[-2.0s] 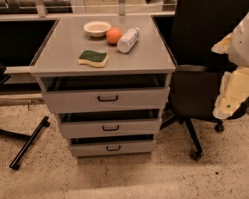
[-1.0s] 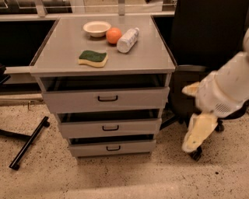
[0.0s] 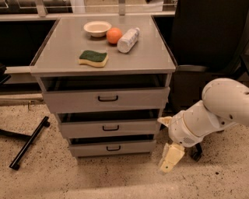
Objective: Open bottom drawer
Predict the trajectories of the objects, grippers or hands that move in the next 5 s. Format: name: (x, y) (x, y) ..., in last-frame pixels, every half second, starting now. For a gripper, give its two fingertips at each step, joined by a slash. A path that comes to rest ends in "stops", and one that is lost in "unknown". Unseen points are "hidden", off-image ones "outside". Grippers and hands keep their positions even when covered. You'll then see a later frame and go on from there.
white robot gripper with yellow fingers: (158, 120)/(163, 171) (150, 128)/(151, 176) (137, 145)/(134, 187) (136, 147)/(132, 188) (133, 147)/(128, 185) (125, 147)/(120, 183) (120, 145)/(114, 179) (120, 145)/(114, 179) (119, 143)/(113, 175) (119, 141)/(112, 171) (118, 138)/(110, 167)

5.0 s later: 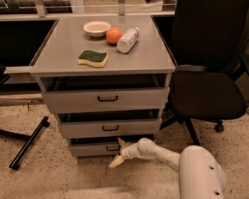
white robot gripper with yellow fingers: (118, 138)/(110, 167) (116, 137)/(109, 164) (115, 136)/(108, 162) (114, 137)/(108, 164) (114, 137)/(109, 166) (114, 139)/(110, 167) (115, 141)/(111, 169) (115, 142)/(111, 170) (115, 143)/(111, 171) (120, 149)/(115, 177) (119, 147)/(115, 176)

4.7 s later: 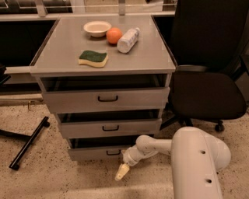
gray drawer with black handle: (112, 149) (112, 149) (112, 148) (112, 147) (112, 147) (112, 148) (112, 150) (112, 152) (112, 154) (112, 157) (112, 157)
white robot gripper with yellow fingers: (121, 151)/(116, 180) (118, 146)/(114, 174) (115, 141)/(112, 169) (113, 138)/(110, 166) (115, 138)/(111, 166) (119, 139)/(114, 168) (120, 143)/(115, 170) (120, 146)/(116, 175) (125, 153)/(120, 181) (128, 160)/(124, 187) (125, 157)/(120, 186)

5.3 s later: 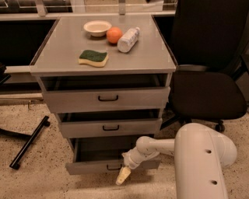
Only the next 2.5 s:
gray drawer with black handle: (112, 157) (112, 157) (112, 157) (112, 158) (113, 161) (113, 163)
white robot gripper with yellow fingers: (122, 154)/(118, 184) (117, 151)/(115, 180) (118, 155)/(116, 182) (119, 157)/(116, 183) (121, 163)/(117, 189) (121, 168)/(118, 193)

